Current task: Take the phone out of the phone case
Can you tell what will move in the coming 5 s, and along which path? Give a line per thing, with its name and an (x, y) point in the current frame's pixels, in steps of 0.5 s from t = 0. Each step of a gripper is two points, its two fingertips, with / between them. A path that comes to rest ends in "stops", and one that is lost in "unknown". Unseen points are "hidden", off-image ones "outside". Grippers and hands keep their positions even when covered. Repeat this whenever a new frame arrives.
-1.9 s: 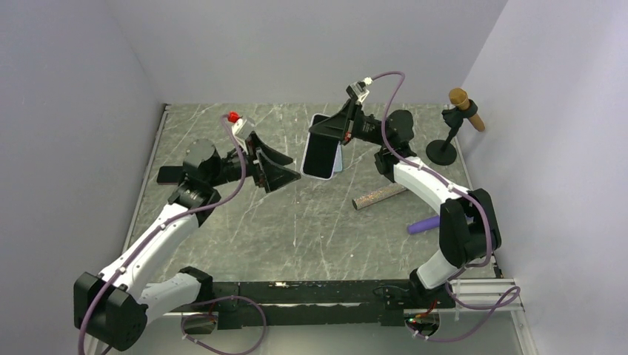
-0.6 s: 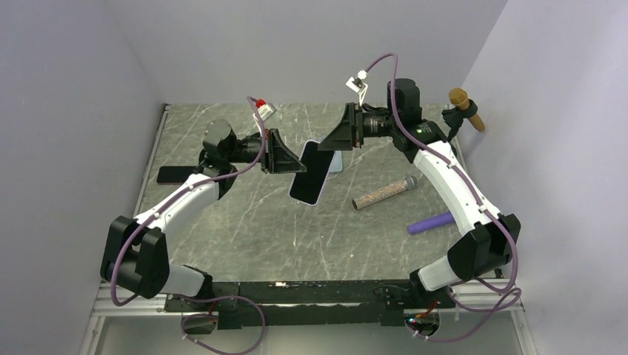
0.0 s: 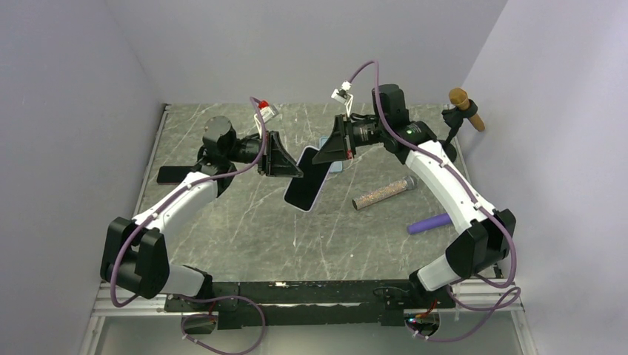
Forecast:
black smartphone: (308, 178) (310, 154) (309, 131) (307, 127) (305, 127) (304, 130) (303, 132) (302, 134) (301, 132) (300, 138) (299, 142)
lavender phone case: (308, 178) (310, 154) (309, 131) (307, 127) (305, 127) (304, 130) (303, 133) (302, 135) (301, 133) (300, 139) (299, 143)
robot's left gripper: (304, 173)/(304, 173) (279, 143)/(282, 149) (282, 158)/(285, 159) (290, 154)/(290, 154) (292, 153)/(292, 153) (293, 156)/(293, 156) (293, 158)/(293, 159) (292, 158)/(292, 159) (290, 157)/(290, 157) (276, 159)/(282, 166) (269, 152)/(277, 155)
robot's right gripper: (313, 160)/(313, 160) (318, 145)/(319, 145) (326, 118)/(325, 119) (324, 115)/(323, 116) (322, 117)/(322, 118) (321, 119)/(320, 120) (318, 122)/(317, 124) (319, 121)/(317, 123) (316, 118)/(315, 120) (316, 124)/(314, 126) (313, 128)/(312, 130)

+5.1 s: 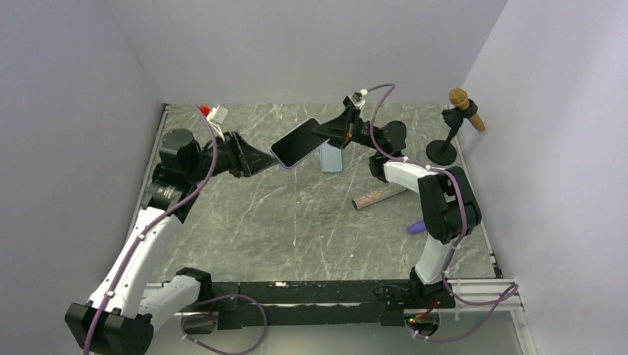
black smartphone: (298, 143) (298, 145) (299, 145) (300, 144) (302, 149) (303, 157) (302, 152) (294, 136) (289, 126) stops
lavender phone case: (298, 144) (298, 145) (299, 145) (300, 144) (302, 149) (303, 157) (302, 152) (294, 136) (289, 126) stops
robot's left gripper: (269, 158)/(278, 159) (271, 161)/(278, 161) (268, 155)/(276, 155) (274, 154)/(280, 153) (283, 158)/(286, 156) (300, 177)/(301, 177) (302, 173)/(303, 173) (295, 146)/(295, 145) stops
robot's right gripper: (312, 130)/(311, 131) (312, 131)/(311, 133) (312, 131)/(311, 133) (313, 131)/(312, 132) (310, 134)/(310, 135) (310, 141)/(310, 142) (312, 142)/(315, 144) (316, 155)/(318, 159) (304, 155)/(304, 157) (302, 156)/(302, 157) (297, 154)/(297, 154)

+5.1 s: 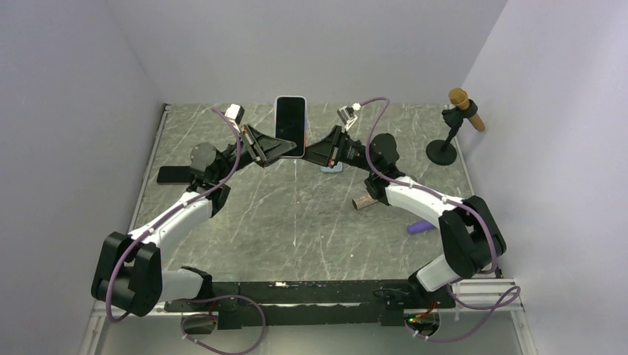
black smartphone: (290, 127) (285, 122) (290, 141) (209, 164) (172, 204) (170, 200) (173, 196) stops
lavender phone case: (290, 127) (285, 120) (315, 95) (331, 119) (334, 132) (334, 135) (335, 136) (335, 137) (340, 139) (351, 140) (351, 147)
robot's left gripper: (296, 144)/(296, 144) (293, 140)/(293, 140) (295, 158)/(295, 157) (223, 175)/(224, 173) (184, 206)/(184, 205) (177, 198)/(177, 196) (185, 192)/(185, 190) (192, 198)/(190, 185) (190, 205)/(187, 179) (185, 197)/(191, 169) (249, 154)/(265, 140)
robot's right gripper: (295, 153)/(295, 153) (293, 143)/(293, 144) (316, 115)/(317, 116) (333, 141)/(335, 141) (336, 152)/(337, 152) (337, 154)/(338, 155) (337, 155)/(338, 156) (337, 158)/(339, 158) (338, 158)/(339, 159) (349, 158)/(350, 159) (357, 158)/(358, 158)

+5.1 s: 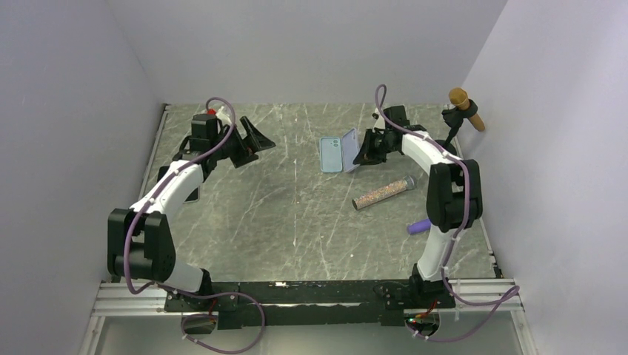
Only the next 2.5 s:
robot's left gripper: (258, 156)/(274, 144) (263, 155)/(279, 145) (265, 156)/(280, 146) (265, 156)/(280, 147) (256, 158)/(275, 148) (252, 155)/(278, 161)
robot's right gripper: (356, 163)/(357, 163) (357, 165)/(358, 166) (356, 165)/(357, 166) (352, 163)/(358, 166) (347, 163)/(371, 166) (360, 161)/(388, 161)

